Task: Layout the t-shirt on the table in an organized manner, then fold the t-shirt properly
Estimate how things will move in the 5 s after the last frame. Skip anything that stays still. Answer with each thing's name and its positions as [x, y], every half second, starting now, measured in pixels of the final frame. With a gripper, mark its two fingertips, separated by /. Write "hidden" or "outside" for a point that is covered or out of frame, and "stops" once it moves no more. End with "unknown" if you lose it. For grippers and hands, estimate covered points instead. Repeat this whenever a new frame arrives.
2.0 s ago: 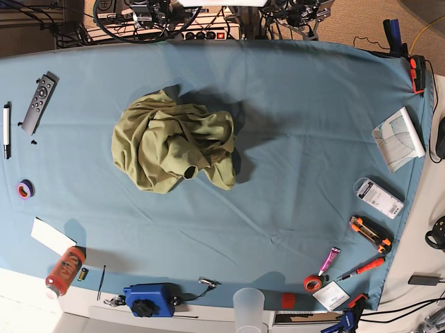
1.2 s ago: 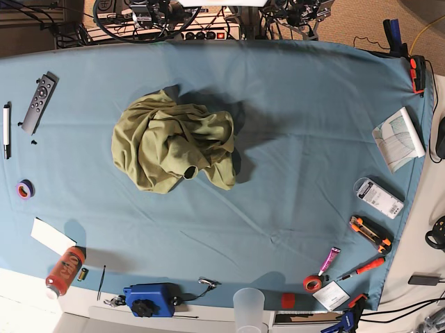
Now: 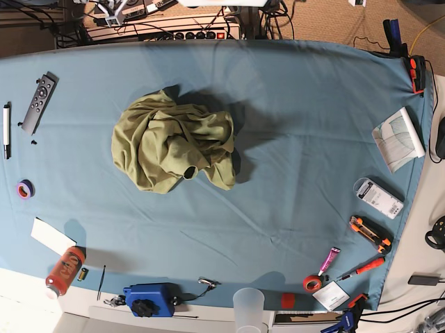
olive green t-shirt: [172, 141] [172, 141] [172, 141] [172, 141] [172, 141] [173, 141] [174, 144] [169, 155] [155, 170] [175, 165] [218, 175]
robot's left gripper: outside outside outside [347, 43]/[347, 42] [356, 73]/[343, 70] [358, 94]/[345, 91] [358, 96]/[345, 93] [358, 96]/[345, 93] [337, 113]/[323, 105] [337, 119]/[323, 111] [337, 119]/[323, 111]
robot's right gripper: outside outside [152, 5]/[152, 5] [150, 56]/[150, 57] [150, 69]/[130, 82] [149, 108]/[129, 122] [171, 108]/[155, 123] [166, 146]/[163, 147] [131, 170]/[128, 171] [205, 153]/[203, 155] [239, 179]/[237, 181]

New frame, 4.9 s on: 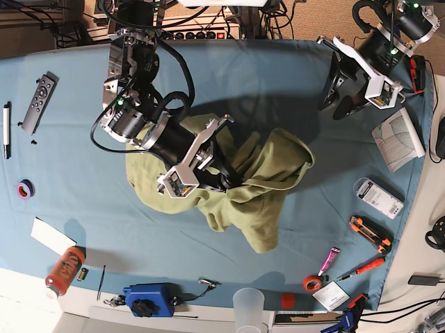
olive green t-shirt: [218, 176] [214, 170] [219, 161] [224, 158] [218, 160] [218, 160] [227, 160] [230, 160] stops
robot's left gripper: [337, 119]/[323, 111] [349, 146]/[326, 133] [306, 151]/[279, 134] [326, 159]/[298, 150] [316, 158]/[290, 147] [300, 153]/[298, 152] [334, 181]/[332, 180] [360, 185]/[358, 185] [355, 192]/[353, 192] [351, 192]/[349, 191] [351, 192]/[349, 191]
robot's right gripper: [240, 179]/[238, 181] [239, 173]/[236, 176] [259, 155]/[257, 158] [264, 148]/[262, 150] [246, 162]/[243, 164] [247, 161]/[245, 164] [244, 158]/[234, 168] [179, 171]/[167, 177] [134, 138]/[123, 143] [125, 134]/[113, 137] [138, 129]/[128, 132]

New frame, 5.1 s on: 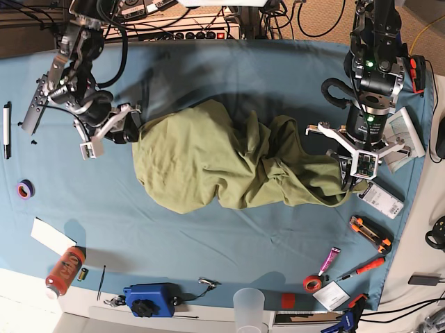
olive green t-shirt: [231, 160] [235, 161] [229, 175] [215, 173] [206, 174] [207, 193] [216, 237] [217, 246] [215, 239] [215, 275] [216, 311]
robot's left gripper: [351, 192]/[349, 191] [351, 192]/[349, 191] [350, 190]/[348, 190] [350, 189]/[348, 189] [350, 188]/[348, 188] [352, 217]/[350, 217] [370, 265]/[368, 265] [380, 286]/[378, 285] [375, 268]/[373, 267] [378, 286]/[376, 286] outside
robot's right gripper: [140, 132]/[130, 134] [160, 145]/[158, 145] [118, 212]/[117, 213] [64, 210]/[63, 210] [45, 209]/[44, 209] [41, 238]/[40, 238] [48, 273]/[46, 273] [54, 291]/[53, 290] [59, 276]/[58, 276] [56, 289]/[55, 288] outside

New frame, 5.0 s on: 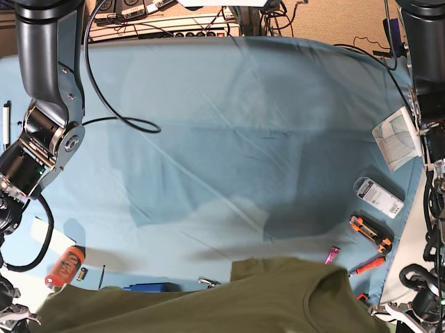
olive green t-shirt: [216, 311] [216, 250] [212, 222] [216, 201] [223, 186] [223, 185] [223, 185] [223, 185] [223, 185] [223, 185] [217, 178]
robot's left gripper: outside [370, 289]/[369, 289] [336, 222]/[335, 221] [339, 168]/[337, 167] [332, 141]/[326, 138] [335, 184]/[311, 173] [319, 216]/[300, 202] [303, 216]/[288, 199] [300, 203]/[299, 202] [293, 205]/[292, 204] [304, 151]/[302, 150]
robot's right gripper: outside [63, 290]/[62, 290] [78, 253]/[77, 253] [53, 191]/[52, 191] [60, 162]/[59, 161] [60, 162]/[59, 161] [60, 161]/[59, 161] [60, 161]/[59, 161] [60, 161]/[59, 161] [60, 163]/[59, 163] [60, 158]/[58, 157]

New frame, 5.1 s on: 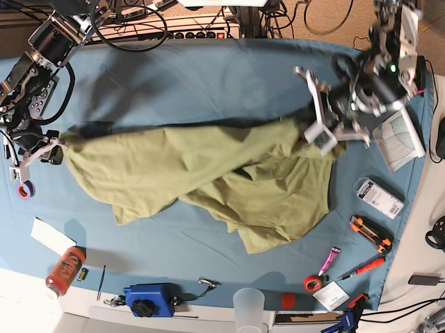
olive green t-shirt: [216, 176] [227, 162] [227, 162] [227, 162] [227, 162] [225, 163] [225, 161] [224, 155] [218, 147] [212, 136] [211, 134]
robot's left gripper: [299, 134]/[298, 133] [288, 68]/[286, 67] [286, 70]/[285, 68] [287, 70]/[286, 69] [277, 73]/[275, 71] [276, 73]/[275, 72] [278, 74]/[277, 73] [286, 77]/[285, 75] [303, 77]/[302, 76] [304, 56]/[303, 55] [304, 57]/[303, 56]
robot's right gripper: [64, 156]/[56, 154] [63, 174]/[54, 173] [106, 217]/[96, 219] [122, 200]/[113, 202] [134, 202]/[133, 203] [118, 225]/[117, 225] [93, 231]/[92, 231] [69, 172]/[69, 172] [51, 98]/[51, 99] [57, 46]/[57, 47] [65, 45]/[51, 50]

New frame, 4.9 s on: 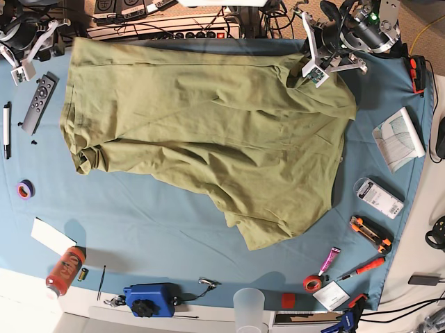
olive green t-shirt: [211, 134] [211, 134] [210, 136] [209, 139] [207, 142] [201, 147] [198, 148] [195, 149] stops
robot's left gripper: [304, 57]/[303, 56] [303, 58]/[302, 57] [302, 59]/[301, 58] [302, 60]/[301, 59] [302, 60]/[301, 59] [301, 61]/[300, 60] [310, 66]/[294, 54] [307, 49]/[307, 49] [315, 49]/[314, 49] [318, 54]/[309, 48] [318, 54]/[309, 48]
robot's right gripper: [64, 45]/[52, 50] [42, 120]/[26, 125] [81, 153]/[67, 159] [95, 167]/[94, 168] [76, 221]/[75, 221] [58, 217]/[58, 217] [63, 213]/[63, 213] [52, 217]/[51, 217] [51, 217]/[51, 217] [48, 226]/[37, 225] [49, 213]/[38, 213]

